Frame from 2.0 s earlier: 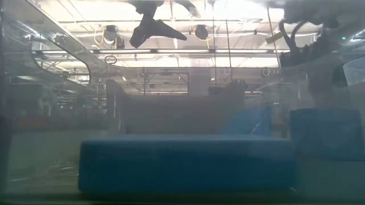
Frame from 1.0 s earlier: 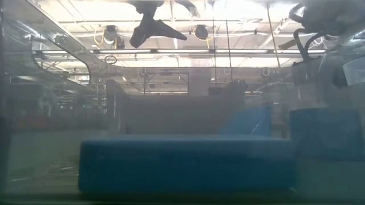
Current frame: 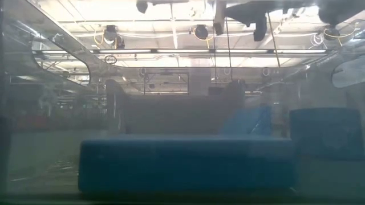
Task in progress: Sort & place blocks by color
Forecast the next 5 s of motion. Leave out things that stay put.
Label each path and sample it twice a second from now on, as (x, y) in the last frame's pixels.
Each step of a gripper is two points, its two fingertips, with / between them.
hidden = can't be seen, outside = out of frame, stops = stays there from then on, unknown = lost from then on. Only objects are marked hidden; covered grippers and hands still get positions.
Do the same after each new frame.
long wooden block: (220, 15) hidden hidden hidden hidden hidden hidden (173, 9) hidden hidden hidden
robot's left gripper: outside (186, 3)/outside (180, 10)/(193, 2) (184, 7)/(187, 5) (186, 4)/(189, 1) outside outside (181, 10)/(184, 5) (180, 68)/(186, 62) (185, 67)/(193, 58) (211, 26)/(218, 13)
robot's right gripper: (220, 1)/(222, 10) outside outside outside outside (232, 1)/(237, 19) (329, 52)/(334, 65) (361, 89)/outside outside outside outside

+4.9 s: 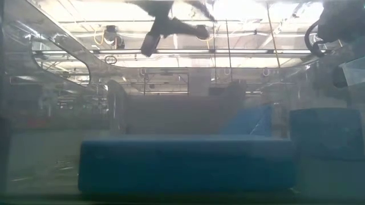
small wooden block: hidden hidden (251, 33) (244, 26) (233, 13) (223, 12) (215, 13) (213, 15) (212, 18) hidden hidden
robot's left gripper: (207, 35)/(214, 22) (212, 24)/(219, 10) (214, 19)/(220, 5) outside (219, 12)/outside (215, 20)/outside (214, 20)/outside (212, 22)/(217, 11) (215, 19)/(217, 13) (211, 14)/(213, 8) outside
robot's right gripper: outside outside (271, 68)/(274, 77) (247, 1)/(246, 14) (235, 10)/(235, 21) (214, 13)/(217, 20) (214, 16)/(218, 22) (213, 23)/(216, 28) (210, 22)/(215, 32) (216, 18)/(222, 34) (226, 15)/(229, 34)

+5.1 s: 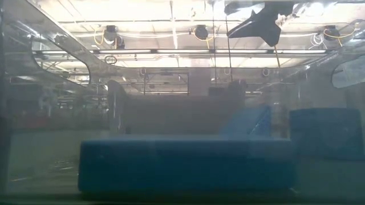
robot's left gripper: outside outside (169, 19)/(172, 12) (175, 58)/(180, 52) (175, 72)/(184, 63) (174, 60)/(186, 44) (138, 8)/outside (96, 21)/(98, 12) (111, 62)/(113, 54) (99, 88)/(102, 83) (99, 94)/(104, 88)
robot's right gripper: (226, 15)/(229, 34) (226, 13)/(229, 34) outside/(236, 25) outside/(254, 14) (272, 18)/(270, 35) (285, 13)/(274, 37) (284, 41)/(275, 60) (282, 57)/(277, 74) (284, 64)/(278, 78) stops

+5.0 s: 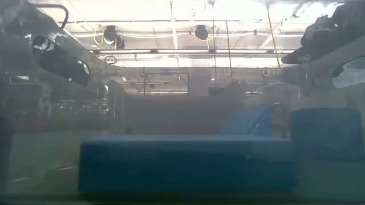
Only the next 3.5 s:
robot's left gripper: (99, 95)/(104, 88) (95, 104)/(100, 98) stops

